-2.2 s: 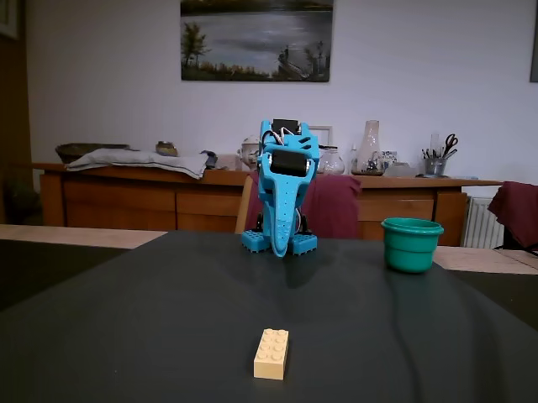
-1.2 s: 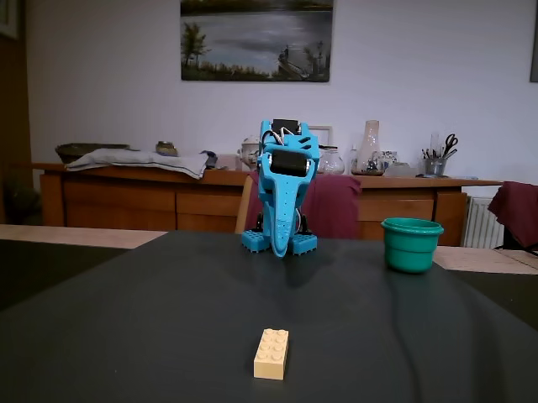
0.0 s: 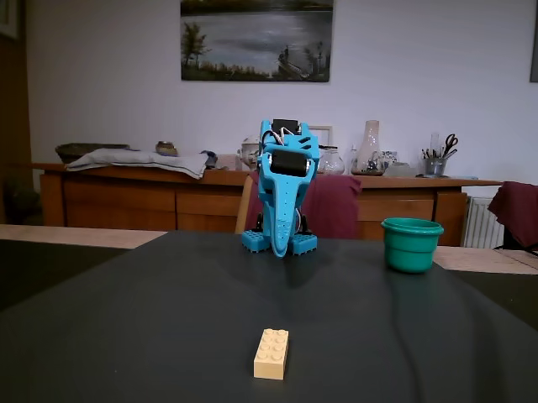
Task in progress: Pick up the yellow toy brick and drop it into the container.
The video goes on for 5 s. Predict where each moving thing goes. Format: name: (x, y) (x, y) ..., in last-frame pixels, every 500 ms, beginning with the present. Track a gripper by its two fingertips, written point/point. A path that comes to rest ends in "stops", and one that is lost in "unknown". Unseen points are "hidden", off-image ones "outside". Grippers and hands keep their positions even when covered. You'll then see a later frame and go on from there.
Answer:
gripper: (282, 248)/(282, 248) (282, 248)/(282, 248) (282, 248)/(282, 248) (282, 248)/(282, 248) (282, 248)/(282, 248) (282, 248)/(282, 248) (282, 248)/(282, 248) (282, 248)/(282, 248) (282, 248)/(282, 248) (282, 248)/(282, 248) (284, 219)/(284, 219)

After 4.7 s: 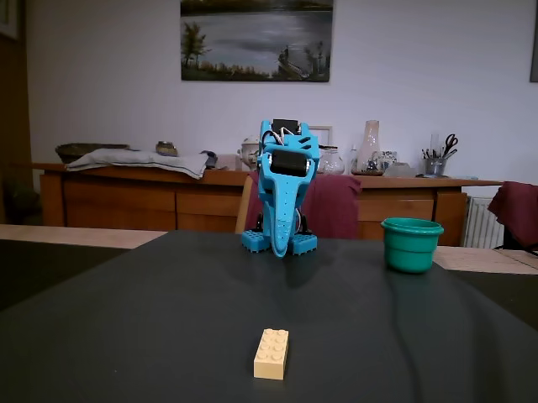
gripper: (282, 248)/(282, 248) (298, 183)/(298, 183) (321, 145)/(321, 145) (329, 209)/(329, 209) (312, 207)/(312, 207) (320, 229)/(320, 229) (319, 247)/(319, 247) (263, 287)/(263, 287) (257, 308)/(282, 309) (253, 335)/(302, 338) (233, 365)/(283, 369)

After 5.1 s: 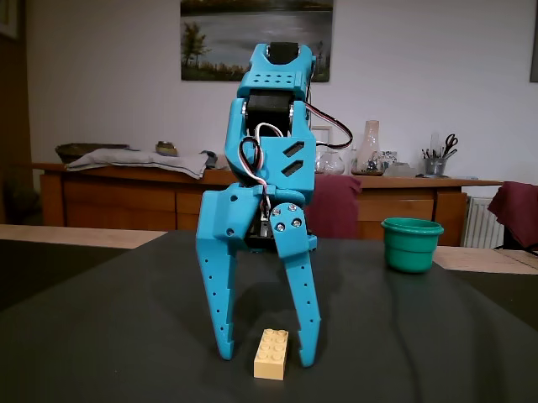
yellow toy brick: (271, 354) (249, 352) (355, 228) (398, 169) (411, 164) (416, 171) (416, 181) (417, 190) hidden hidden hidden
gripper: (232, 366)/(282, 371) (235, 363)/(248, 364) (349, 231)/(361, 230) (400, 164)/(408, 163) (406, 160)/(412, 158) (412, 170)/(418, 168) (411, 185)/(417, 183) (413, 196)/(419, 195) (414, 198)/(433, 191) (437, 148)/(438, 148) outside

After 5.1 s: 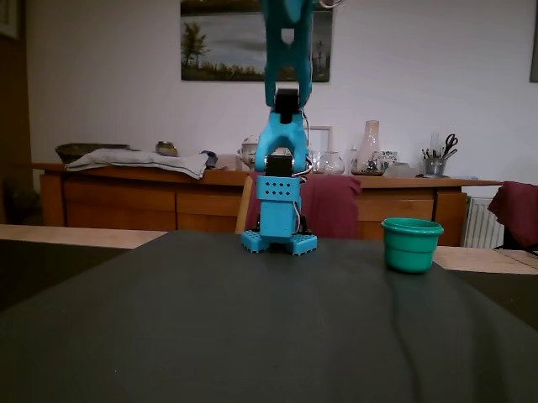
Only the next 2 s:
gripper: outside (272, 87)/(272, 86) (267, 172)/(267, 171) (262, 244)/(262, 243) (262, 244)/(262, 243)

